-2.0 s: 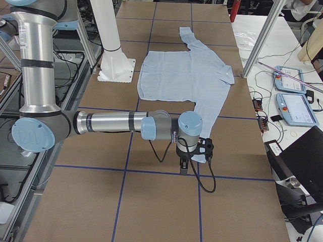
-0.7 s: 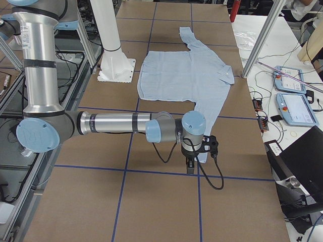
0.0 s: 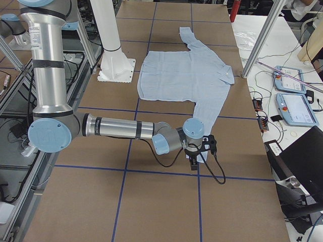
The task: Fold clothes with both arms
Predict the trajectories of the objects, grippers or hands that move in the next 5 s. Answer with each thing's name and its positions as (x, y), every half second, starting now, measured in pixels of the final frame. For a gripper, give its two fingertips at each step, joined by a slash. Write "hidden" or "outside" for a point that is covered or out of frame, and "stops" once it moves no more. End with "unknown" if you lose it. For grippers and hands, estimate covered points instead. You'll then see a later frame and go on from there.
light blue long-sleeved shirt: (189, 83) (189, 83) (189, 83) (189, 83) (189, 83) (189, 82) (189, 82) (189, 82) (188, 79) (187, 76) (186, 73)
robot's right gripper: (191, 151)/(193, 167) (194, 150)/(196, 165) (192, 149)/(194, 163) (190, 151)/(191, 163) (190, 153)/(191, 161) (191, 154)/(192, 159) (192, 155)/(192, 155) (197, 141)/(197, 141) (208, 101)/(208, 101) (213, 62)/(213, 62) (212, 49)/(212, 49)

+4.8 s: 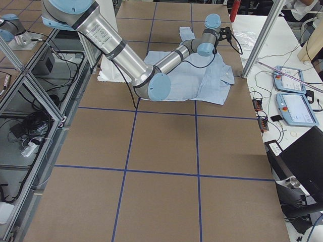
robot's left gripper: outside/(195, 2) outside/(195, 3) outside/(194, 3) outside/(195, 4) outside/(195, 4) (195, 9)/(195, 13) (190, 19)/(191, 23) (188, 22)/(189, 25) (185, 24)/(186, 28) stops
robot's right gripper: (214, 51)/(214, 51) (207, 50)/(207, 50) (200, 53)/(200, 53) (200, 45)/(201, 48) (198, 42)/(200, 50) (196, 47)/(198, 56) (196, 54)/(197, 62) (195, 55)/(196, 63) stops

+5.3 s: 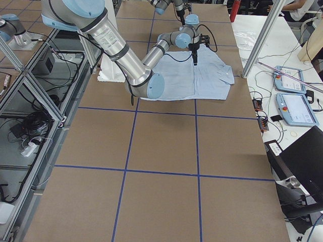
robot's left gripper: (183, 25)/(184, 28) (183, 26)/(183, 29) (183, 26)/(183, 29) (183, 27)/(183, 29) (183, 28)/(183, 29) (183, 28)/(183, 28) (185, 26)/(185, 26) (194, 25)/(194, 25) (200, 26)/(200, 26) (202, 25)/(202, 25) (207, 27)/(207, 27)
robot's right gripper: (194, 57)/(195, 65) (194, 57)/(195, 66) (194, 56)/(195, 65) (194, 56)/(195, 65) (194, 57)/(195, 65) (196, 57)/(196, 66) (196, 67)/(198, 76) (196, 83)/(199, 92) (194, 96)/(199, 107) (193, 101)/(198, 112) (193, 101)/(198, 113)

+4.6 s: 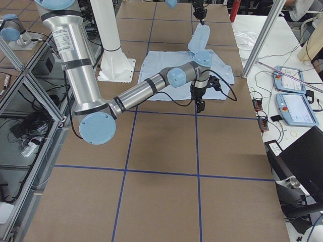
robot's left gripper: (203, 26)/(203, 26) (208, 27)/(208, 27) (208, 37)/(208, 37) (204, 60)/(204, 60) (200, 74)/(200, 74) (197, 76)/(200, 76) (191, 74)/(200, 73) (183, 62)/(188, 63) (174, 46)/(176, 49) (172, 42)/(173, 44) (171, 42)/(172, 44)
robot's right gripper: (193, 101)/(198, 112) (193, 101)/(198, 113) (193, 102)/(198, 113) (193, 102)/(198, 114) (193, 103)/(198, 114) (193, 102)/(198, 114) (193, 100)/(198, 112) (187, 91)/(191, 103) (176, 82)/(177, 93) (160, 81)/(159, 91) (151, 90)/(151, 98)

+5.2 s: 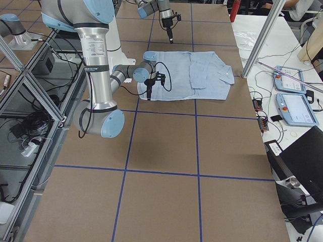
robot's left gripper: (171, 42)/(172, 44) (171, 42)/(172, 45) (171, 42)/(172, 45) (171, 42)/(172, 45) (171, 42)/(172, 45) (171, 42)/(172, 45) (169, 43)/(170, 46) (155, 48)/(157, 53) (152, 49)/(154, 54) stops
robot's right gripper: (150, 91)/(149, 100) (147, 94)/(147, 100) (146, 95)/(146, 101) (145, 96)/(144, 101) (145, 98)/(144, 101) (144, 99)/(144, 99) (145, 94)/(145, 94) (146, 92)/(146, 92) stops

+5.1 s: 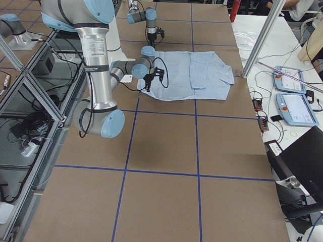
light blue long-sleeved shirt: (185, 76) (185, 76) (185, 76) (187, 76) (188, 75) (189, 75) (191, 75) (193, 75) (195, 74) (200, 74) (205, 74)
robot's left gripper: (152, 52)/(153, 54) (152, 52)/(152, 54) (152, 53)/(152, 53) (153, 52)/(153, 52) (156, 50)/(156, 50) (158, 49)/(158, 49) (159, 48)/(159, 48) (161, 46)/(161, 46) (167, 41)/(167, 41) (179, 35)/(179, 35) (196, 36)/(196, 36)
robot's right gripper: (148, 92)/(148, 92) (149, 92)/(149, 92) (149, 91)/(149, 91) (154, 89)/(154, 89) (157, 89)/(157, 89) (158, 89)/(158, 89) (160, 89)/(160, 89) (163, 88)/(163, 88) (171, 83)/(171, 83) (187, 78)/(187, 78) (206, 78)/(206, 78)

